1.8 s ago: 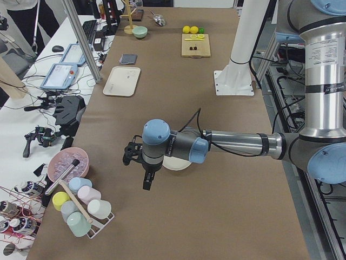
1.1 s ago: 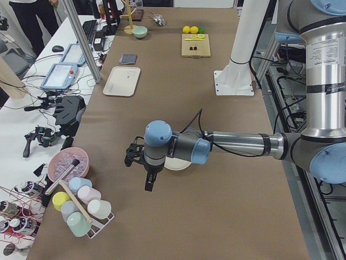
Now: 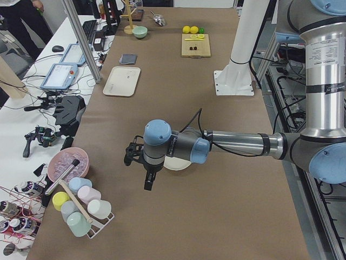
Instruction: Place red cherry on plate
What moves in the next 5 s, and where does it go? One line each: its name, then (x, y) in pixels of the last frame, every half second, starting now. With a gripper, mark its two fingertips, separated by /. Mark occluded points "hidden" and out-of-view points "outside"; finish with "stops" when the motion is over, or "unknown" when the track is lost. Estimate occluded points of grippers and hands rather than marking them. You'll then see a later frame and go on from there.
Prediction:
robot's left gripper: (149, 187)/(154, 168) (148, 187)/(154, 168) (148, 187)/(154, 168) (149, 187)/(154, 168) (149, 187)/(154, 168) (148, 186)/(153, 167) (147, 183)/(153, 165) (145, 177)/(152, 159) (153, 173)/(160, 156) (161, 174)/(168, 159) (167, 173)/(173, 159)

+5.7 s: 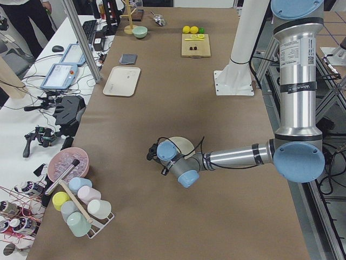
cream round plate: (178, 150) (169, 130) (161, 110) (152, 89) (165, 80) (171, 80) (174, 80) stops
robot's left gripper: (170, 167)/(170, 166) (163, 159)/(163, 158) (145, 130)/(145, 130) (150, 101)/(150, 101) (167, 90)/(167, 90) (175, 89)/(175, 88) (176, 90)/(176, 89) (176, 92)/(176, 87) (163, 94)/(163, 83) (150, 101)/(152, 90) (149, 101)/(152, 91)
robot's right gripper: (165, 2)/outside (165, 2)/outside (164, 1)/outside (164, 1)/outside (164, 2)/outside (164, 1)/outside (162, 5)/(164, 1) (165, 14)/(167, 10) (171, 24)/(174, 19) (181, 36)/(184, 31) (189, 44)/(191, 38)

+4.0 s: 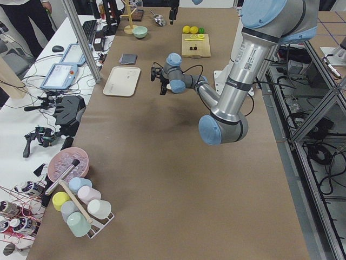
dark red cherry pair: (193, 48) (193, 48) (193, 48) (193, 48) (193, 48) (192, 47) (190, 48) (184, 56) (178, 65) (172, 74) (174, 79)
robot's left gripper: (162, 94)/(162, 83) (150, 101)/(152, 90) (149, 101)/(152, 91) (150, 101)/(152, 91) (150, 101)/(152, 91) (149, 101)/(152, 90) (149, 101)/(152, 90) (149, 101)/(152, 91) (148, 103)/(150, 92) (147, 105)/(149, 94) (146, 105)/(148, 94)
robot's right gripper: (172, 24)/(175, 20) (182, 37)/(184, 32) (189, 44)/(191, 38) (194, 48)/(195, 42) (195, 50)/(195, 46) (194, 48)/(194, 47) (191, 46)/(191, 45) (184, 50)/(184, 49) (173, 63)/(174, 63) (173, 75)/(173, 75) (175, 80)/(175, 77)

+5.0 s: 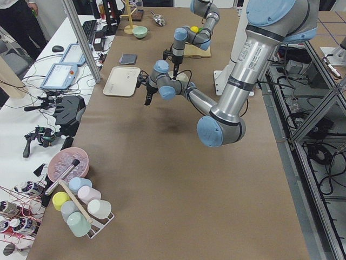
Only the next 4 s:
robot's left gripper: (146, 105)/(148, 94) (144, 106)/(147, 95) (137, 113)/(140, 102) (130, 132)/(136, 120) (121, 154)/(128, 138) (131, 185)/(138, 167) (131, 189)/(137, 170) (131, 182)/(137, 163) (132, 183)/(138, 164)
robot's right gripper: (175, 80)/(175, 77) (166, 73)/(169, 68) (154, 50)/(156, 44) (155, 27)/(156, 22) (161, 8)/(160, 4) (167, 1)/outside stops

